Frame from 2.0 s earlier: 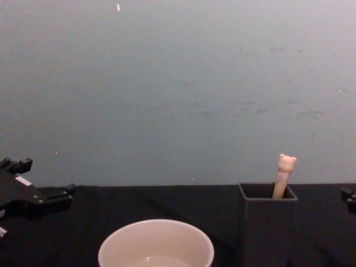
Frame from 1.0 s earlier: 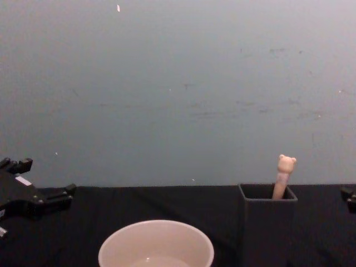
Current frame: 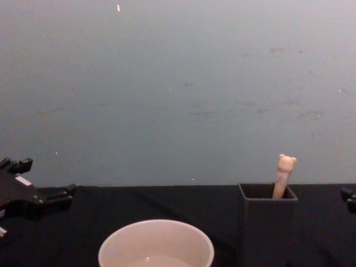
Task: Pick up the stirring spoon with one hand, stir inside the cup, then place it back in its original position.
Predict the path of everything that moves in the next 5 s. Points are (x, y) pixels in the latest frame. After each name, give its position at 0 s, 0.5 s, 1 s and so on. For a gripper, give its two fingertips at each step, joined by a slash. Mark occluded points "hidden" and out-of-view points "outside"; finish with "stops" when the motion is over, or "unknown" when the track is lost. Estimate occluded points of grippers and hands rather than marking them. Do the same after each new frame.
robot's right gripper: (348, 194)/outside (348, 194)/outside (345, 191)/outside (329, 171)/outside (293, 178)/(322, 162) (267, 171)/(294, 155) (260, 175)/(286, 160) (257, 177)/(284, 163) (258, 176)/(283, 162) (263, 172)/(277, 164) (269, 170)/(275, 167)

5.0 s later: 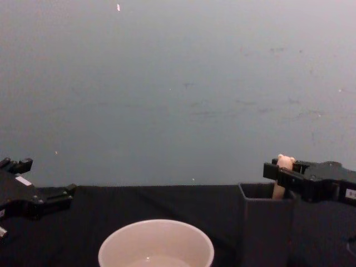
spoon with bear-head handle: (274, 211) (270, 197) (276, 137) (266, 106) (206, 141) (190, 166) (173, 192) (162, 213) (173, 216) (178, 225) (165, 229)
robot's right gripper: (269, 170)/(275, 167) (266, 157)/(272, 154) (277, 90)/(284, 87) (271, 55)/(278, 53) (207, 86)/(214, 83) (163, 132)/(170, 127) (148, 154)/(156, 148) (148, 170)/(155, 163) (156, 174)/(163, 167) (170, 179)/(177, 172) (153, 190)/(160, 182)

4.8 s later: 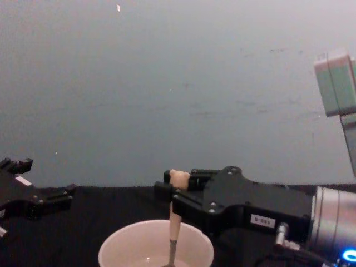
spoon with bear-head handle: (174, 231) (153, 226) (157, 215) (175, 217) (175, 224) (156, 225) (153, 214) (170, 212) (172, 223) (153, 225) (154, 215)
robot's right gripper: (162, 188)/(169, 180) (141, 184)/(148, 176) (142, 173)/(149, 166) (163, 170)/(170, 163) (169, 180)/(175, 172) (138, 184)/(145, 176) (136, 173)/(143, 165) (156, 168)/(163, 161) (164, 178)/(171, 171) (138, 184)/(145, 176) (132, 171)/(140, 164)

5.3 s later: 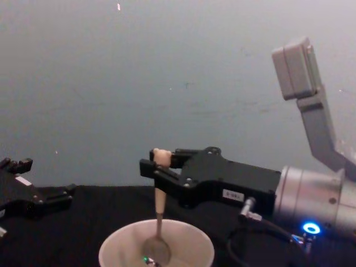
spoon with bear-head handle: (159, 208) (179, 216) (164, 218) (149, 219) (155, 213) (160, 207) (174, 171) (207, 123) (249, 110) (271, 129) (271, 160)
robot's right gripper: (146, 166)/(153, 159) (165, 173)/(173, 166) (151, 187)/(158, 179) (131, 178)/(139, 171) (143, 172)/(150, 165) (146, 168)/(154, 161) (162, 125)/(169, 119) (199, 75)/(206, 70) (245, 61)/(251, 57) (269, 85)/(276, 81) (264, 115)/(269, 111)

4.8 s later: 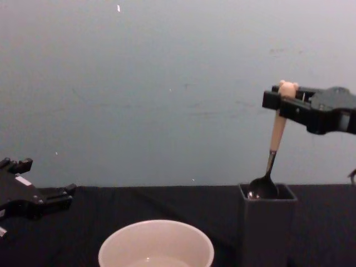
spoon with bear-head handle: (275, 144) (266, 184) (263, 203) (262, 211) (263, 214) (264, 212) (269, 212) (272, 212) stops
robot's right gripper: (268, 98)/(274, 94) (256, 140)/(262, 137) (252, 160)/(258, 156) (250, 171)/(257, 167) (251, 174)/(257, 170) (245, 177)/(260, 167) (239, 182)/(266, 163) (249, 131)/(279, 115) (297, 126)/(335, 115) (298, 186)/(335, 174) (296, 192)/(333, 179)

